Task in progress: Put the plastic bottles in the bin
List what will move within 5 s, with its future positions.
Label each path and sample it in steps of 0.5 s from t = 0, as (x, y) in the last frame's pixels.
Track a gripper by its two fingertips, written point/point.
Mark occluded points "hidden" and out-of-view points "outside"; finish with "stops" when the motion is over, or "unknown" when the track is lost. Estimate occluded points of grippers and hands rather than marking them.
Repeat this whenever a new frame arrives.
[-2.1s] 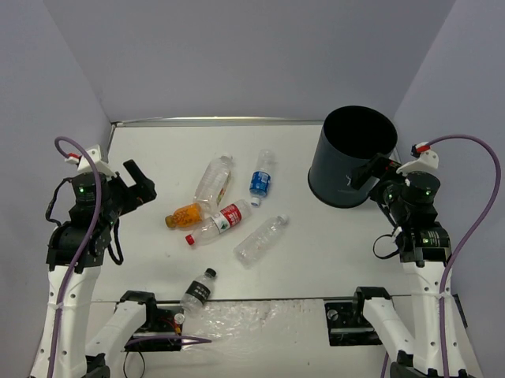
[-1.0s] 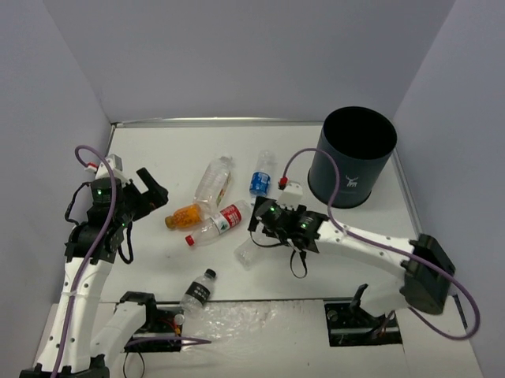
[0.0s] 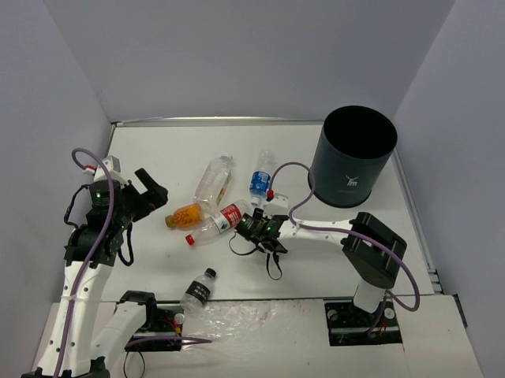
clear unlabeled bottle: (264, 234) (343, 118) hidden hidden (350, 160) (344, 159) (339, 150) hidden (343, 147) (341, 151) (340, 156)
blue-label bottle: (262, 177) (262, 177) (262, 177) (262, 177) (262, 177) (263, 172) (275, 150) (349, 66) (368, 109) (354, 151) (349, 156)
left gripper: (139, 170)/(105, 192) (142, 169)/(109, 191) (135, 171)/(104, 196) (133, 171)/(102, 197) (127, 165)/(94, 191) (120, 155)/(84, 182) (126, 153)/(89, 177) (136, 153)/(100, 171) (159, 157)/(126, 169) (185, 180)/(156, 186) (209, 225)/(182, 227)
right gripper: (248, 228)/(267, 243) (331, 116)/(356, 132) (366, 83)/(417, 96) (312, 118)/(369, 119) (256, 159)/(295, 158) (251, 171)/(276, 171) (263, 152)/(287, 153) (329, 81)/(364, 85) (361, 96)/(402, 105) (365, 110)/(412, 126) (361, 126)/(404, 146)

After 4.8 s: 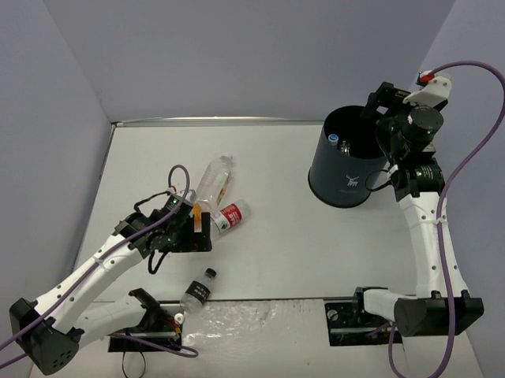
clear unlabeled bottle: (340, 158) (340, 152) (342, 147) stops
black-label bottle: (198, 292) (198, 292) (208, 289) (236, 252) (251, 227) (255, 214) (323, 151) (372, 109) hidden hidden hidden
left gripper: (206, 213)/(178, 213) (216, 250)/(190, 254) (219, 278)/(197, 278) (247, 245)/(226, 242) (257, 228)/(242, 217) (259, 222)/(244, 211) (222, 189)/(199, 187) (190, 169)/(162, 173) (220, 184)/(194, 181) (233, 195)/(209, 190) (241, 218)/(222, 208)
right gripper: (365, 115)/(410, 135) (354, 147)/(390, 166) (362, 160)/(395, 179) (338, 172)/(366, 184) (270, 195)/(290, 208) (250, 198)/(267, 211) (317, 139)/(336, 152) (366, 103)/(389, 115) (362, 122)/(409, 143) (354, 142)/(397, 160) (351, 150)/(391, 166)

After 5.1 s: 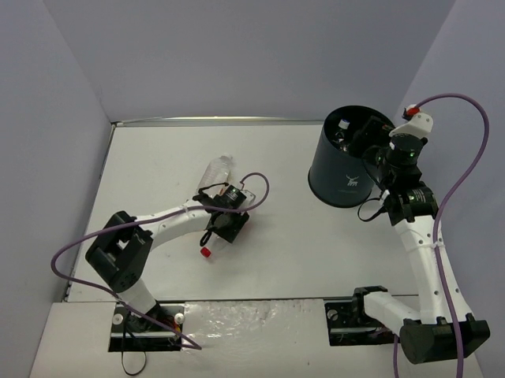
red-label bottle: (229, 230) (235, 199) (239, 206) (243, 207) (256, 197) (319, 148) (363, 126) (359, 154) (359, 156) (359, 156) hidden
large clear bottle with yellowish label: (214, 183) (214, 183) (214, 183) (214, 183) (214, 183) (214, 183) (214, 183) (214, 183) (214, 183) (215, 183) (224, 181)
left gripper: (242, 223)/(224, 213) (240, 203)/(222, 194) (242, 212)/(225, 201) (243, 215)/(224, 204) (238, 202)/(214, 191) (227, 186)/(200, 179) (205, 159)/(178, 159) (214, 151)/(189, 149) (220, 156)/(197, 152) (229, 159)/(206, 154) (234, 164)/(212, 157)
right gripper: (351, 150)/(391, 166) (292, 169)/(308, 185) (236, 191)/(253, 205) (235, 188)/(254, 202) (246, 177)/(266, 193) (316, 132)/(333, 150) (367, 96)/(409, 114) (363, 120)/(416, 146) (362, 128)/(413, 154) (346, 142)/(388, 161) (313, 156)/(338, 172)

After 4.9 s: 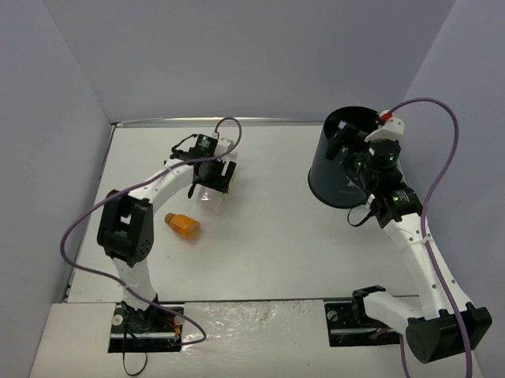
large clear bottle with yellowish label: (217, 183) (243, 176) (249, 183) (263, 186) (320, 144) (362, 120) (354, 139) (352, 143) stops
small orange bottle: (182, 225) (181, 227) (185, 224) (188, 220) (189, 215) (189, 215) (189, 216) (190, 215) (189, 219) (193, 212) (225, 196)
left gripper: (233, 162)/(210, 156) (239, 170)/(218, 159) (242, 178)/(219, 163) (242, 181)/(216, 166) (201, 168)/(171, 167) (155, 158)/(125, 172) (151, 164)/(128, 183) (177, 189)/(157, 216) (182, 201)/(172, 216) (189, 196)/(180, 208) (231, 171)/(217, 185)
right gripper: (327, 155)/(355, 169) (272, 159)/(291, 178) (265, 155)/(283, 173) (268, 153)/(285, 168) (326, 117)/(347, 131) (360, 91)/(395, 105) (352, 100)/(404, 119) (359, 115)/(397, 135) (361, 124)/(384, 141) (323, 128)/(332, 153) (234, 200)/(255, 218)

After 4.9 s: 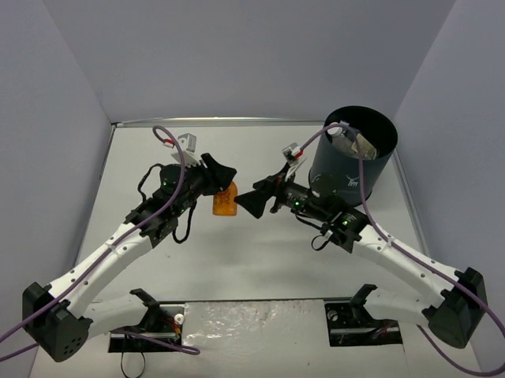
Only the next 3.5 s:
small orange bottle: (226, 195) (222, 199) (236, 185) (349, 106) (386, 114) (386, 124) (381, 133) (379, 138)
left gripper: (232, 171)/(218, 184) (225, 174)/(212, 190) (197, 160)/(180, 180) (177, 163)/(152, 183) (170, 165)/(142, 184) (163, 169)/(135, 187) (157, 172)/(127, 190) (152, 174)/(122, 191)
right gripper: (237, 199)/(258, 217) (217, 208)/(233, 225) (228, 196)/(246, 211) (330, 123)/(354, 129) (376, 115)/(398, 124) (380, 146)/(410, 164) (379, 183)/(418, 211) (379, 202)/(423, 234)

